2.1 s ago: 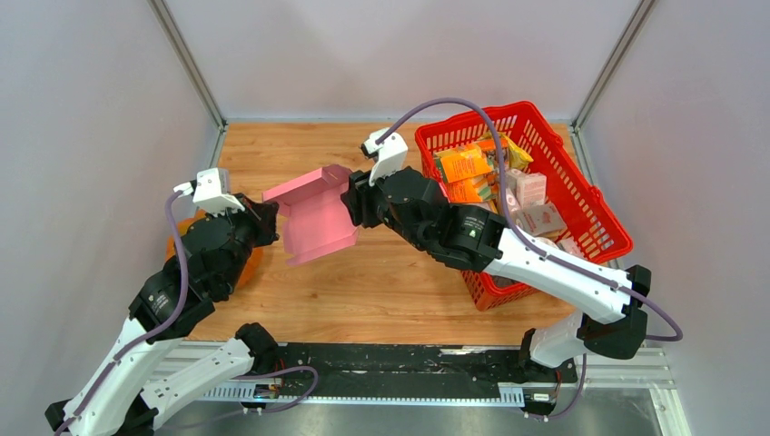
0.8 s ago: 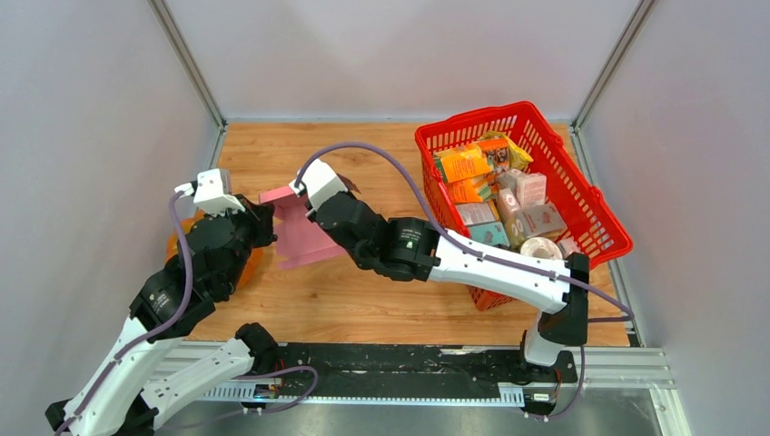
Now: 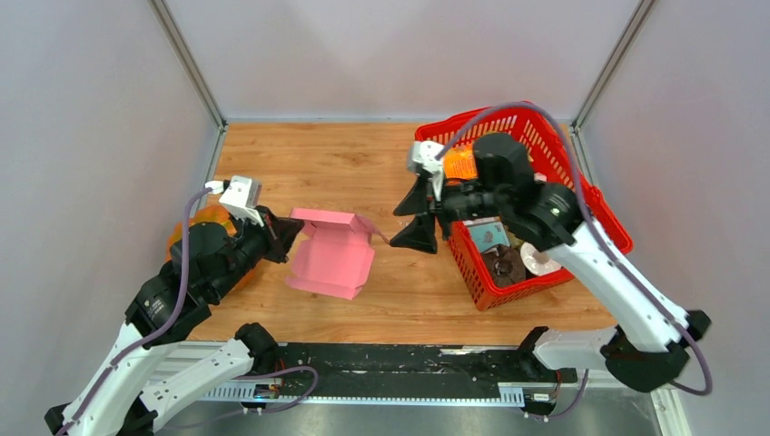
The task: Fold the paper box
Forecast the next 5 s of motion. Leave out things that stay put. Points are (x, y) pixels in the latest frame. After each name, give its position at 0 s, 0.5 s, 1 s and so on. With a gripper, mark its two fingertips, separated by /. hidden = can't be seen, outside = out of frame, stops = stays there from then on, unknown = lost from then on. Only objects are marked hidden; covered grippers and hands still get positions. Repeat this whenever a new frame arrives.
pink paper box: (332, 252) (338, 263) (340, 265) (335, 259) (328, 248) (321, 240) (311, 235) (297, 235) (311, 227) (314, 227) (320, 225)
robot's left gripper: (302, 220)/(302, 220) (317, 231)/(317, 231) (319, 228)/(319, 228) (312, 224)/(312, 224) (299, 218)/(299, 218) (294, 218)/(294, 218) (284, 215)/(284, 215) (272, 212)/(272, 212) (276, 208)/(276, 208) (279, 210)/(279, 210) (280, 214)/(287, 212)
robot's right gripper: (392, 241)/(395, 213) (389, 260)/(383, 235) (374, 263)/(371, 240) (357, 247)/(363, 229) (353, 224)/(362, 214) (348, 216)/(356, 210) (340, 198)/(343, 197) (329, 206)/(333, 205) (342, 232)/(373, 198) (352, 236)/(382, 225) (344, 234)/(346, 234)

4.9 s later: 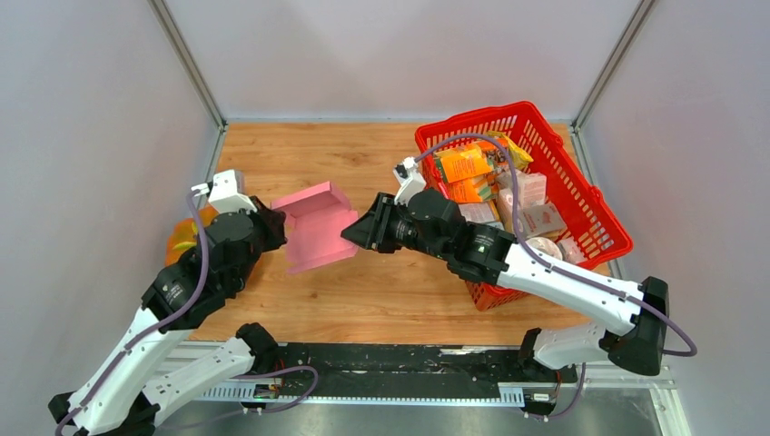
pink paper box: (315, 226) (350, 219) (393, 257) (368, 244) (349, 236) (349, 236) (349, 236) (353, 243) (359, 248) (357, 249) (352, 250)
robot's left gripper: (282, 212)/(283, 212) (298, 257)/(315, 267) (330, 227)/(344, 233) (277, 252)/(293, 255) (303, 250)/(324, 255) (321, 193)/(329, 195) (325, 199)/(325, 199) (332, 240)/(332, 240) (326, 263)/(327, 262) (310, 265)/(313, 264) (306, 264)/(312, 263)
robot's right gripper: (343, 233)/(349, 234) (377, 217)/(377, 217) (415, 246)/(416, 246) (362, 238)/(375, 220) (361, 212)/(395, 188) (407, 267)/(432, 254) (373, 277)/(378, 275) (378, 266)/(382, 265) (392, 266)/(406, 262) (380, 250)/(389, 246) (381, 254)/(389, 251)

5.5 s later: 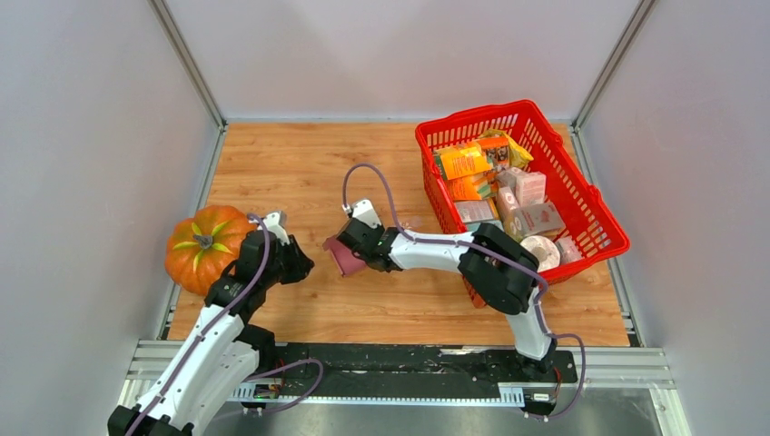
pink paper box: (348, 252) (352, 251) (353, 251) (350, 254) (330, 253) stops
robot's left gripper: (308, 263)/(311, 262) (307, 263)/(310, 263) (307, 265)/(310, 264) (308, 267)/(311, 266) (301, 263)/(306, 262) (294, 255)/(300, 254) (299, 257)/(306, 257) (303, 259)/(310, 259) (304, 260)/(311, 260) (303, 260)/(310, 260) (290, 261)/(299, 259)
robot's right gripper: (382, 248)/(382, 248) (379, 251)/(391, 246) (377, 247)/(387, 242) (379, 248)/(379, 248) (356, 251)/(379, 239) (407, 226)/(417, 223) (414, 220)/(433, 214) (394, 218)/(417, 212) (397, 225)/(411, 222) (403, 242)/(408, 240) (335, 241)/(357, 228)

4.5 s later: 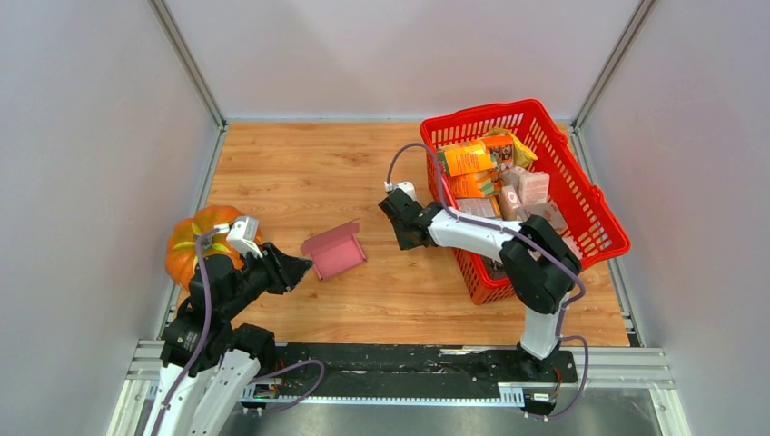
robot's left gripper: (304, 260)/(311, 260) (291, 261)/(300, 259) (295, 257)/(305, 254) (299, 248)/(312, 248) (305, 246)/(312, 246) (310, 241)/(310, 241) (319, 231)/(319, 231) (320, 233)/(320, 233) (322, 236)/(322, 236) (325, 241)/(325, 241) (328, 243)/(328, 243)
robot's right gripper: (405, 242)/(411, 240) (336, 242)/(357, 230) (368, 236)/(384, 221) (358, 235)/(367, 221) (354, 230)/(358, 224) (358, 224)/(358, 224) (365, 219)/(365, 219) (366, 228)/(366, 228) (370, 232)/(370, 232) (373, 233)/(373, 233) (374, 237)/(375, 237)

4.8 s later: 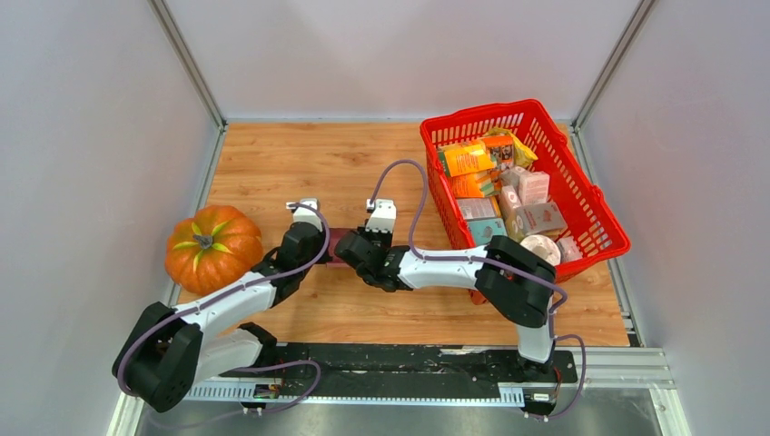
pink paper box: (347, 247) (345, 253) (346, 252) (348, 252) (348, 262) (343, 274) (340, 282) stops
robot's left gripper: (327, 240)/(327, 240) (326, 246)/(326, 246) (324, 249)/(324, 249) (324, 249)/(324, 249) (316, 260)/(326, 259) (315, 277)/(322, 276) (329, 256)/(329, 256) (328, 274)/(328, 274) (327, 269)/(328, 269) (327, 284)/(327, 284) (323, 276)/(333, 275)
robot's right gripper: (374, 234)/(375, 234) (373, 244)/(381, 244) (369, 277)/(399, 257) (341, 216)/(364, 209) (330, 238)/(345, 235) (330, 255)/(341, 252) (341, 270)/(350, 265) (347, 281)/(353, 278) (352, 293)/(357, 290) (356, 297)/(361, 295) (367, 296)/(375, 293)

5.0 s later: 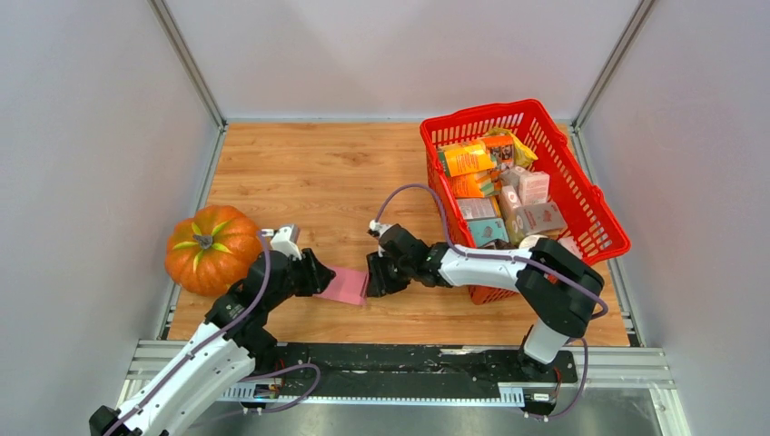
pink paper box: (342, 285) (341, 287) (338, 293) (338, 295) (340, 294) (343, 291) (347, 289) (354, 285) (355, 280) (353, 277) (366, 266)
robot's left gripper: (322, 273)/(333, 272) (325, 279)/(326, 279) (324, 280)/(329, 279) (302, 283)/(318, 277) (304, 288)/(322, 279) (311, 289)/(329, 280) (327, 278)/(332, 275) (336, 275)/(339, 271) (340, 274)/(341, 267) (333, 273)/(334, 265) (310, 252)/(321, 251)
robot's right gripper: (368, 294)/(377, 291) (355, 284)/(370, 282) (358, 287)/(363, 286) (359, 286)/(362, 286) (363, 282)/(365, 282) (367, 281)/(368, 282) (371, 283)/(378, 283) (358, 318)/(374, 278) (357, 297)/(372, 264) (360, 286)/(366, 273) (375, 280)/(379, 271)

